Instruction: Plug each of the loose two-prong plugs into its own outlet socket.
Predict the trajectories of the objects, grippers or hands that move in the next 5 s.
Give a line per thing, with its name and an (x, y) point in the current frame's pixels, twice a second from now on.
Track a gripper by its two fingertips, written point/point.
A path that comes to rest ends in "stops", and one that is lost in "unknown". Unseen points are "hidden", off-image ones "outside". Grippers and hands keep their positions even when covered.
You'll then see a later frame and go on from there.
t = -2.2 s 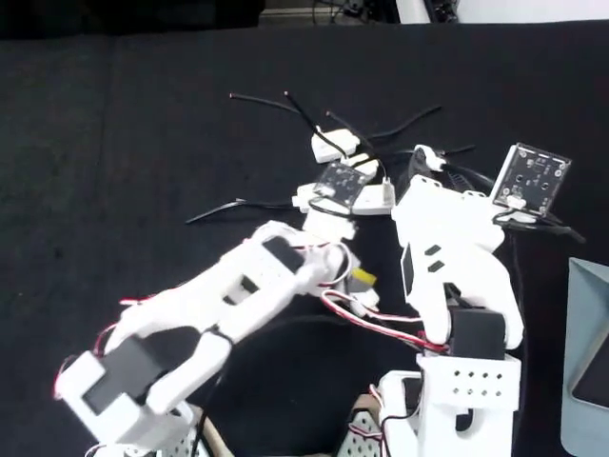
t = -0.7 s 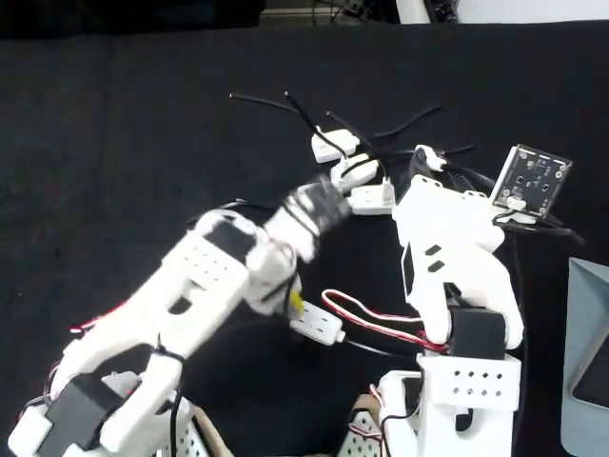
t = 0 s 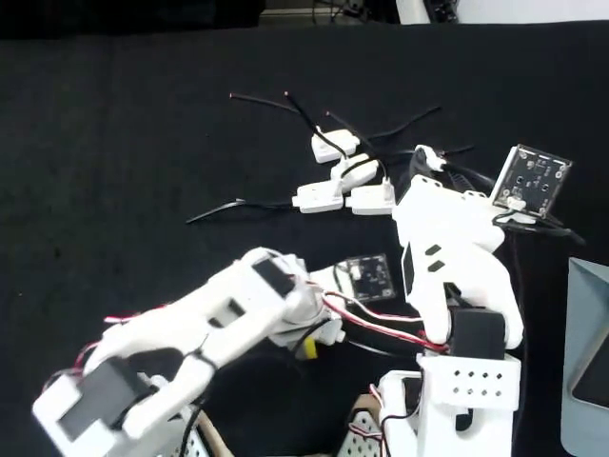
white outlet socket with black cord: (316, 324) (308, 319) hidden (243, 288) (243, 290) (244, 292) (243, 293) (239, 293) (235, 293) (234, 292) (233, 288)
white two-prong plug with black cord: (428, 158) (428, 158) (428, 158) (423, 157) (408, 159) (388, 162) (376, 164) (375, 164) (374, 165) (362, 171) (349, 177)
left gripper: (311, 309)/(313, 355) (314, 307)/(312, 335) (272, 281)/(282, 304) (235, 276)/(255, 281) (231, 285)/(252, 293) (233, 287)/(254, 317) (233, 288)/(255, 327) (230, 286)/(253, 318) (226, 285)/(251, 308) (223, 284)/(248, 301) (223, 280)/(245, 296)
right gripper: (419, 150)/(435, 158) (419, 150)/(435, 158) (419, 150)/(435, 158) (414, 150)/(430, 158) (398, 153)/(414, 160) (378, 157)/(394, 163) (365, 159)/(382, 165) (365, 159)/(382, 165) (365, 159)/(382, 165) (353, 166)/(370, 170) (341, 173)/(358, 174)

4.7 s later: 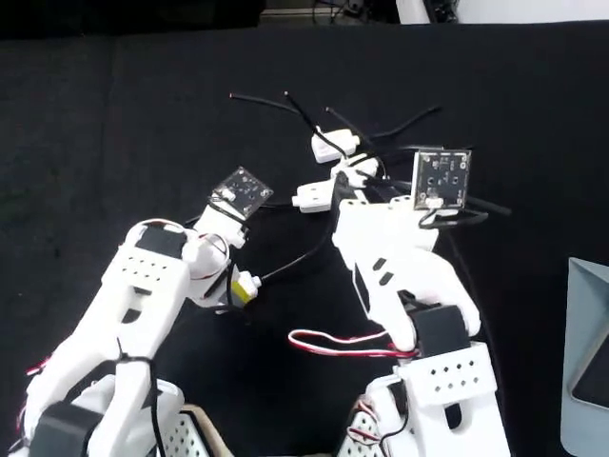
white outlet socket with black cord: (235, 291) (231, 286) hidden hidden hidden (241, 279) stops
white two-prong plug with black cord: (349, 177) (349, 177) (349, 177) (349, 177) (349, 177) (349, 179) (338, 195) (280, 241) (248, 264) hidden hidden
left gripper: (223, 285)/(246, 300) (223, 276)/(244, 294) (209, 278)/(228, 296) (209, 275)/(233, 290) (216, 272)/(242, 283) (231, 272)/(257, 284) (210, 269)/(241, 276) (135, 278)/(177, 276) (121, 288)/(160, 286) stops
right gripper: (341, 173)/(358, 174) (341, 173)/(358, 174) (341, 173)/(358, 174) (341, 173)/(358, 174) (341, 173)/(358, 174) (341, 175)/(358, 176) (328, 191)/(346, 194) (269, 245)/(287, 239) (238, 275)/(257, 263) (237, 277)/(254, 267) (235, 279)/(253, 269)

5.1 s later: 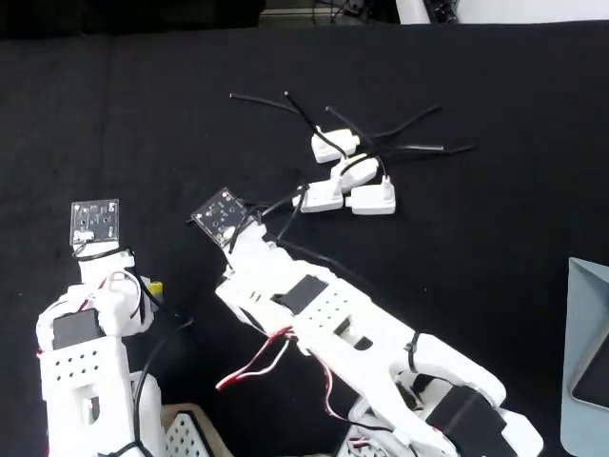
white outlet socket with black cord: (244, 275) hidden hidden hidden hidden hidden hidden (292, 211) (301, 236) stops
white two-prong plug with black cord: hidden hidden hidden hidden hidden hidden hidden (289, 196) (299, 223) stops
white socket with inserted plug: (334, 145) (334, 145) (334, 145) (335, 131) (336, 108) stops
left gripper: (122, 289)/(161, 288) (122, 289)/(161, 288) (122, 289)/(161, 288) (122, 289)/(161, 288) (122, 289)/(161, 288) (126, 292)/(155, 293) (130, 295)/(150, 298) (130, 297)/(150, 300) (129, 299)/(147, 301) (129, 316)/(146, 318) (131, 321)/(147, 323)
right gripper: (235, 279)/(253, 269) (235, 279)/(253, 269) (245, 268)/(263, 259) (262, 245)/(282, 234) (279, 218)/(302, 203) (279, 216)/(300, 204) (281, 217)/(298, 209) (293, 216)/(306, 209) (306, 232)/(316, 228) (317, 250)/(328, 247) (336, 280)/(347, 277)

